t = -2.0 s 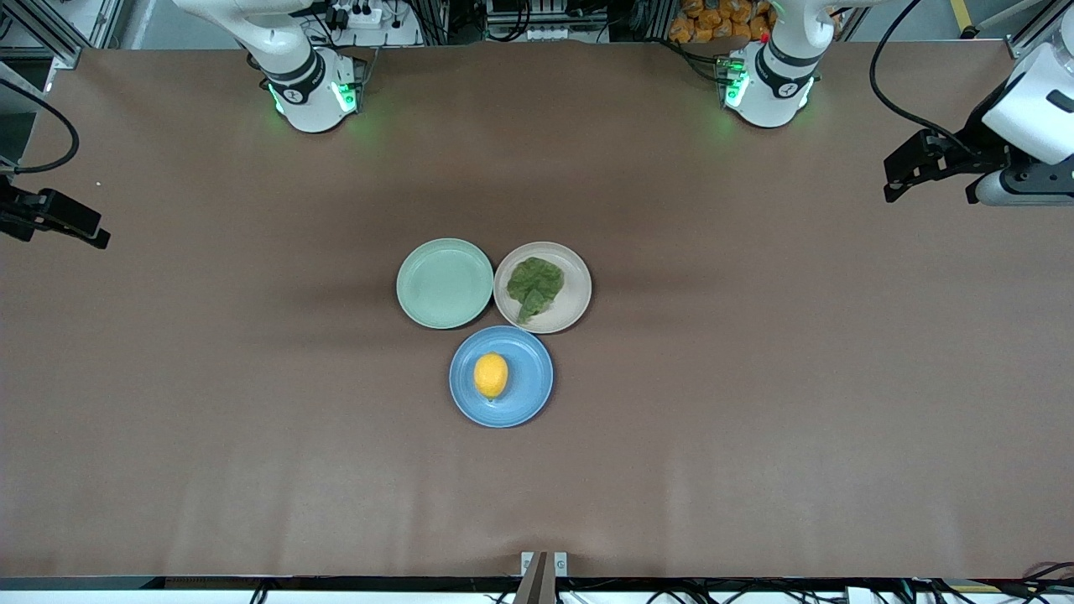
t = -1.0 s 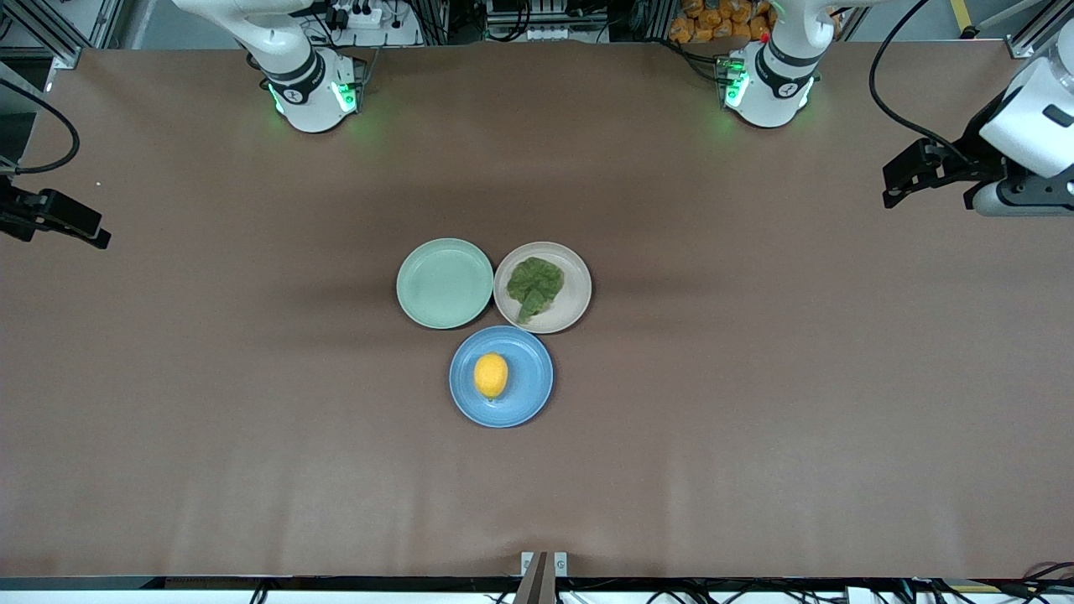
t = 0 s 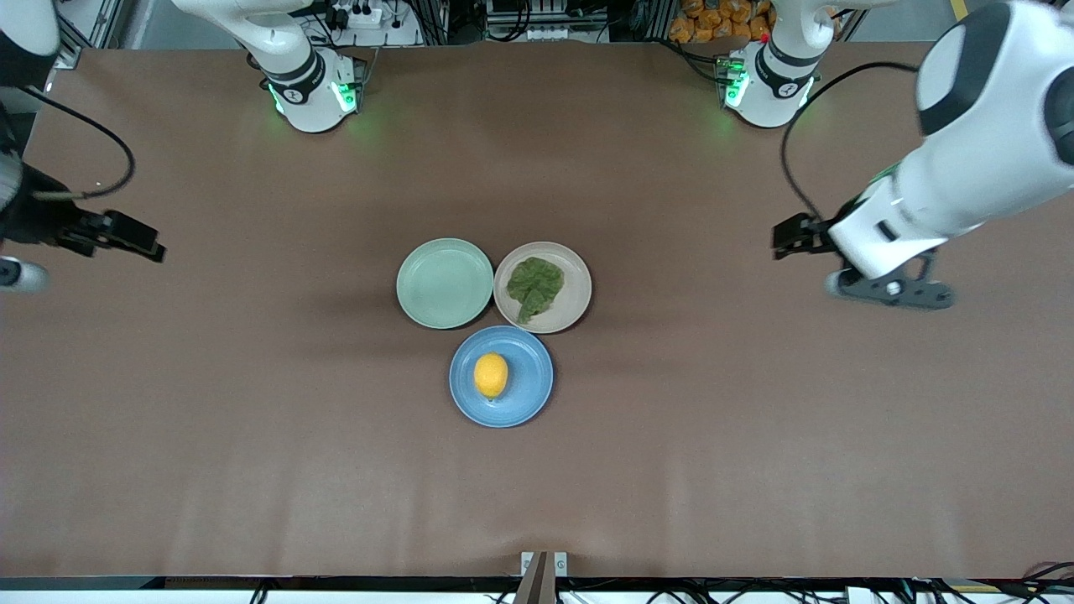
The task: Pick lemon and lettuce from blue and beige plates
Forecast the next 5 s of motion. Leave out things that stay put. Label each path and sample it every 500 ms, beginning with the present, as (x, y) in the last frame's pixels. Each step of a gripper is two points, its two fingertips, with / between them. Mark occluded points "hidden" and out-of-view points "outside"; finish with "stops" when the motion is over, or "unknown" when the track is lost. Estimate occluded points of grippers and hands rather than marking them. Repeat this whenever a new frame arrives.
yellow lemon: (490, 374) (490, 374) (490, 374) (490, 374) (490, 377) (490, 381) (474, 382) (448, 381) (356, 367) (268, 355) (237, 349)
green lettuce leaf: (535, 287) (535, 287) (535, 287) (535, 287) (535, 287) hidden hidden hidden hidden (564, 300) (641, 342)
robot's left gripper: (780, 254)/(843, 263) (664, 283)/(719, 294) (585, 303)/(635, 309) (545, 287)/(592, 292) (521, 293)/(564, 297) (517, 296)/(560, 299) (515, 292)/(556, 295) (527, 298)/(539, 298) (530, 300)/(533, 300) (563, 315)/(565, 315) (645, 360)/(647, 360)
robot's right gripper: (94, 249)/(158, 254) (238, 307)/(293, 318) (364, 354)/(411, 370) (432, 371)/(474, 386) (458, 371)/(499, 384) (474, 369)/(514, 382) (480, 374)/(509, 383) (451, 371)/(481, 384) (338, 366)/(371, 375) (248, 352)/(283, 354) (220, 348)/(253, 347)

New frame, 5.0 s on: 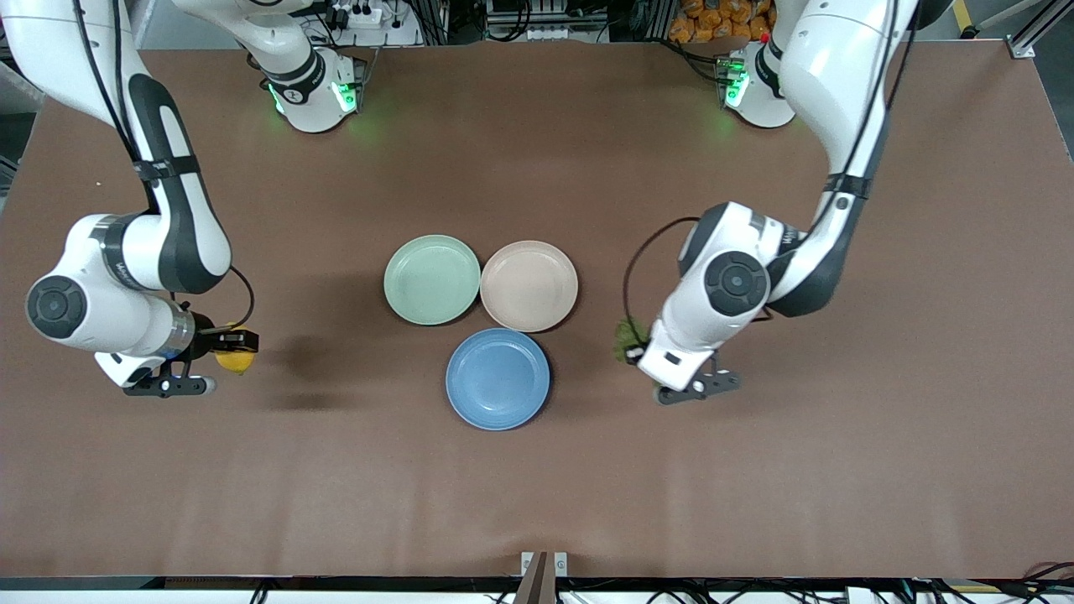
green lettuce leaf: (644, 344) (707, 367) (713, 377) (719, 388) (725, 398) stops
robot's left gripper: (650, 362)/(652, 361) (718, 384)/(721, 384) (753, 391)/(758, 391) (737, 394)/(777, 386) (763, 393)/(813, 381) (799, 338)/(850, 323) (801, 296)/(853, 282) (819, 297)/(878, 289) (836, 260)/(902, 258) (853, 216)/(926, 217) (880, 202)/(958, 203)
robot's right gripper: (220, 348)/(254, 347) (239, 353)/(271, 352) (242, 358)/(275, 356) (211, 353)/(257, 350) (178, 346)/(228, 344) (122, 323)/(179, 320) (67, 292)/(131, 288) (25, 246)/(95, 242) stops

